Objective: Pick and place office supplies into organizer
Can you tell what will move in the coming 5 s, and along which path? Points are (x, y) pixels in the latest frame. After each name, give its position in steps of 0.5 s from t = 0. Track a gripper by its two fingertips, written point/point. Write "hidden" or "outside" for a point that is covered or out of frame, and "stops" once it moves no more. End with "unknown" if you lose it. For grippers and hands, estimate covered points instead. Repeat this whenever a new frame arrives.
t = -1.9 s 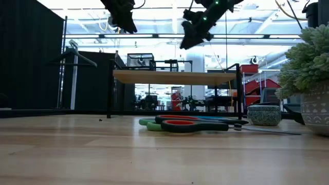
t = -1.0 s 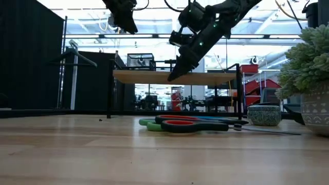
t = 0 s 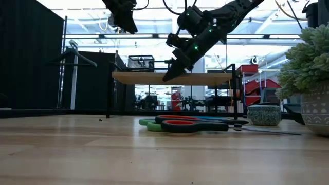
black mesh desk organizer: (151, 66) (151, 66) (151, 66) (151, 66) (152, 66) (157, 66) (156, 65) (159, 63) (159, 61) (158, 55) (154, 49)
left gripper: (133, 34)/(137, 32) (133, 34)/(137, 32) (133, 34)/(137, 32) (133, 34)/(137, 32) (133, 34)/(137, 32) (133, 34)/(137, 32) (133, 34)/(137, 32) (134, 34)/(137, 31) (134, 33)/(138, 31) (133, 28)/(137, 26) (132, 18)/(136, 15)
right gripper: (164, 81)/(163, 80) (168, 64)/(165, 63) (171, 47)/(167, 46) (172, 58)/(167, 56) (173, 76)/(167, 74) (175, 76)/(170, 74) (172, 69)/(169, 69) (173, 63)/(171, 62) (174, 61)/(172, 60) (173, 49)/(171, 48) (170, 41)/(168, 40)

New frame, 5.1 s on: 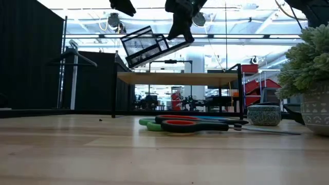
black mesh desk organizer: (153, 48) (147, 38) (132, 25) (82, 28) (50, 63) (44, 94) (47, 99) stops
left gripper: (132, 16)/(136, 12) (127, 10)/(131, 6) (126, 7)/(130, 2) (128, 5)/(131, 1) (128, 5)/(131, 1) (127, 4)/(130, 0) (127, 4)/(130, 0) (127, 4)/(130, 0) (128, 3)/(130, 0) (128, 9)/(129, 3) (129, 16)/(128, 7)
right gripper: (169, 40)/(168, 39) (162, 31)/(161, 30) (150, 20)/(148, 18) (117, 31)/(116, 29) (99, 66)/(98, 64) (96, 85)/(95, 81) (103, 83)/(101, 73) (110, 32)/(107, 24) outside outside (244, 30)/(244, 28)

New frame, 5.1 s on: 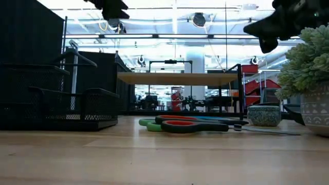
left gripper: (129, 17)/(128, 8) (130, 26)/(127, 16) (130, 28)/(125, 18) (128, 29)/(121, 18) (115, 41)/(111, 30) (105, 48)/(101, 38) (95, 51)/(87, 41) (89, 53)/(80, 44) (90, 54)/(82, 46) stops
right gripper: (244, 30)/(244, 28) (247, 47)/(247, 45) (250, 58)/(251, 57) (253, 55)/(254, 54) stops

